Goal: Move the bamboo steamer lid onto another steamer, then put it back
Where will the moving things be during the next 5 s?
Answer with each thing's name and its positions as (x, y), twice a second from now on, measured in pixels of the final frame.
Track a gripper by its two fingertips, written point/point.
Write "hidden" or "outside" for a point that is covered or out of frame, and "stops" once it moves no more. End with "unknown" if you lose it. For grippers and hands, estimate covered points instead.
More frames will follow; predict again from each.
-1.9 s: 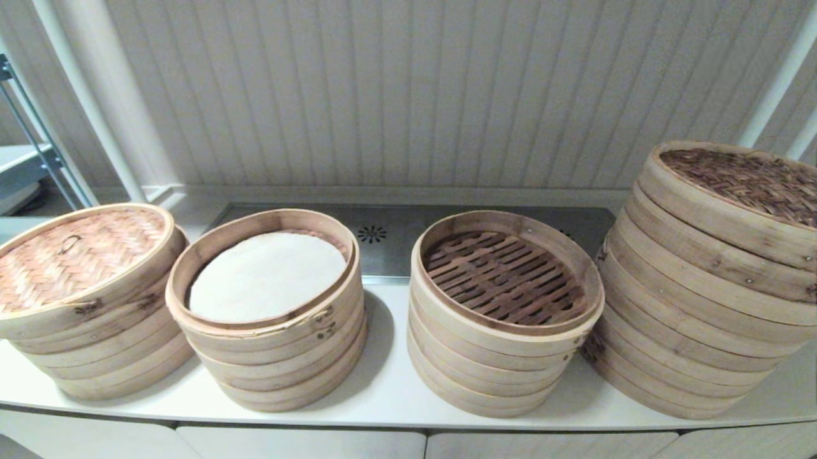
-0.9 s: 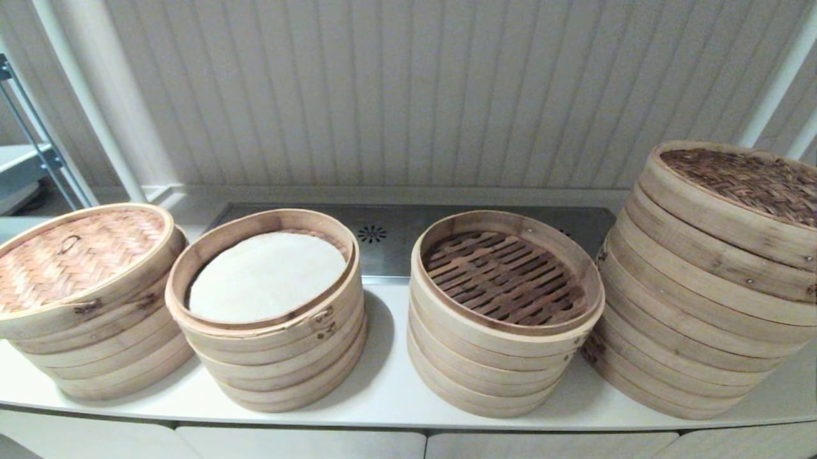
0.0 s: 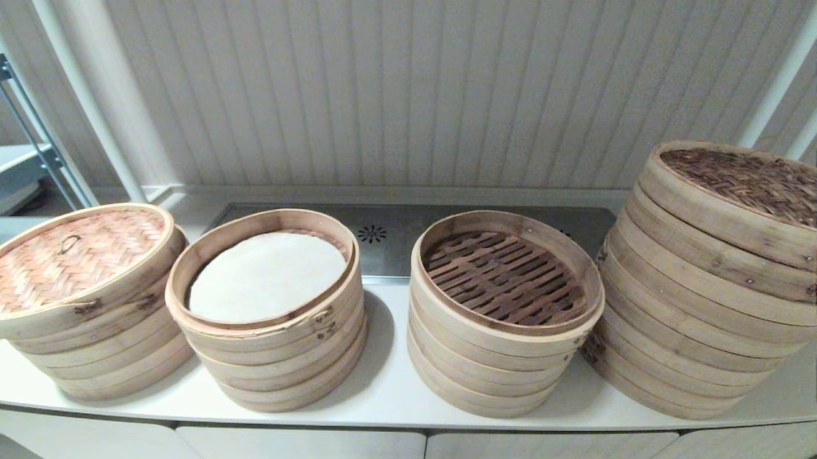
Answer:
robot's right gripper: outside outside outside outside outside (784, 122)/outside (746, 133)/outside (734, 146)/(814, 156) (764, 154)/(770, 155) (775, 144)/(780, 144) (783, 127)/(788, 127)

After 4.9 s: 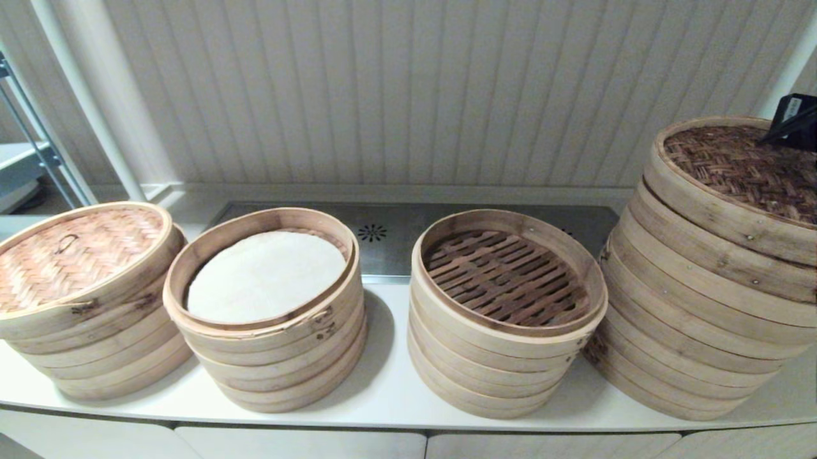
dark woven bamboo steamer lid: (754, 189) (717, 191) (680, 194) (642, 198) (585, 228) (553, 243) (524, 258) (518, 265) stops
robot's right gripper: (782, 128)/(788, 129) (759, 118)/(765, 118) (688, 113)/(693, 114) (612, 123)/(616, 123) (551, 160)/(555, 160) (515, 177)/(519, 176) (503, 201)/(507, 201) (499, 213)/(503, 212) (492, 215)/(495, 215) (488, 214)/(499, 212) (508, 183)/(554, 180)

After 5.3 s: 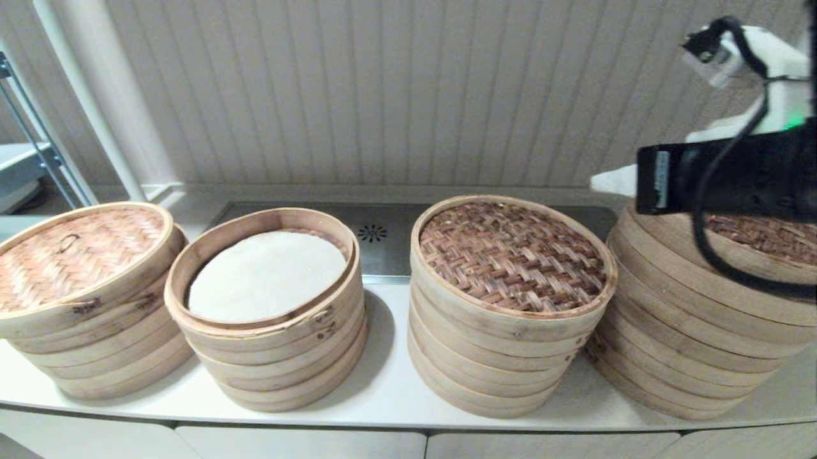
robot's left gripper: outside outside outside outside outside outside (24, 256)/(30, 255) (9, 245)/(66, 243) (19, 229)/(87, 229) (40, 230)/(106, 234) (24, 238)/(93, 243)
robot's right gripper: (596, 171)/(625, 169) outside outside outside stops

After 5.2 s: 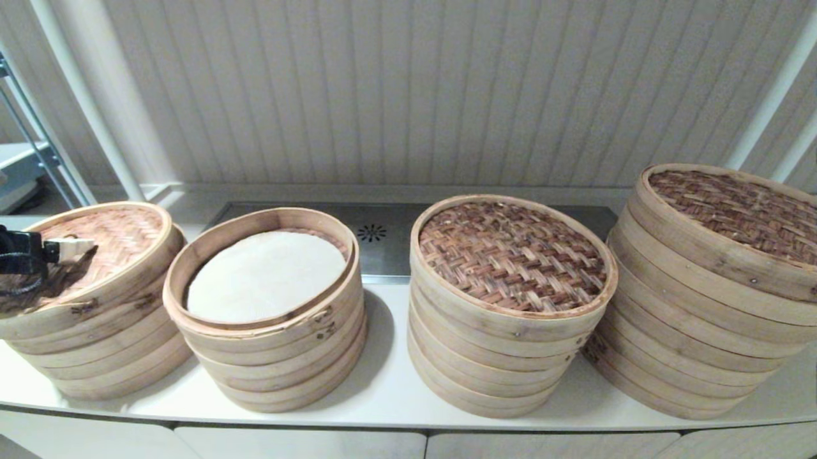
robot's left gripper: (26, 242)/(94, 246) (41, 247)/(88, 249) (63, 251)/(68, 251) (65, 253)/(69, 253) (60, 243)/(62, 243) (56, 232)/(57, 232) (53, 220)/(54, 220) (48, 228)/(63, 228) (33, 231)/(82, 231) (27, 237)/(88, 237) (28, 245)/(91, 241)

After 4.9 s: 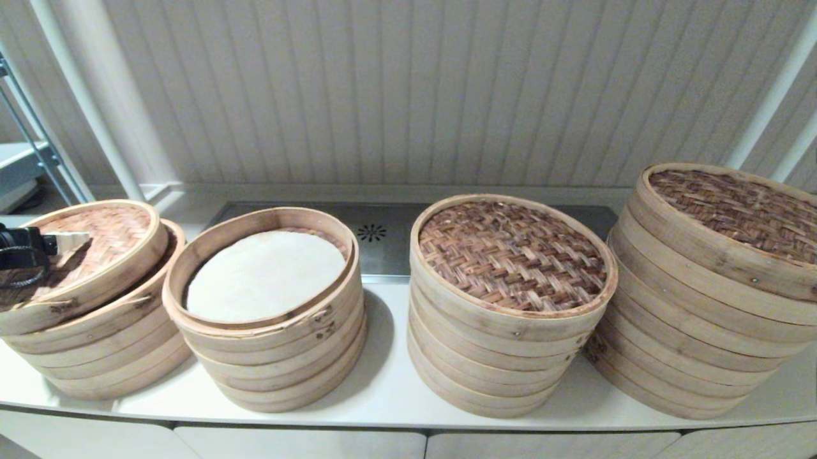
light woven bamboo steamer lid: (61, 268) (61, 268) (61, 268) (61, 268) (61, 268) (61, 268) (63, 267) (62, 262) (70, 254) (88, 244) (131, 238)
robot's left gripper: (28, 244)/(91, 241) (30, 246)/(93, 241) (30, 241)/(95, 235) (28, 233)/(95, 228) (35, 237)/(91, 232) (63, 235)/(65, 235) (62, 234)/(63, 234) (54, 224)/(56, 224) (63, 214)/(65, 213) (87, 203)/(89, 203) (123, 194)/(125, 194)

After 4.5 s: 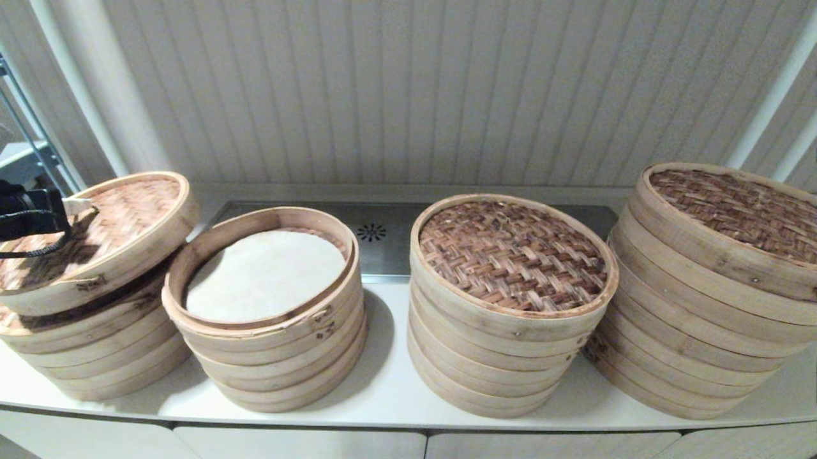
light woven bamboo steamer lid: (89, 244) (134, 238) (179, 232) (222, 235) (247, 242) (255, 248) (256, 254) (254, 259) (253, 259) (250, 258) (246, 258)
robot's left gripper: (88, 203)/(90, 203) (127, 193)/(128, 193) (181, 188)/(182, 188) (229, 193)/(230, 193) (255, 199)/(256, 200) (263, 204)/(265, 204) (265, 214)/(267, 214) (258, 229)/(259, 229) (258, 220)/(259, 221) (247, 206)/(249, 207) (250, 211)/(251, 211)

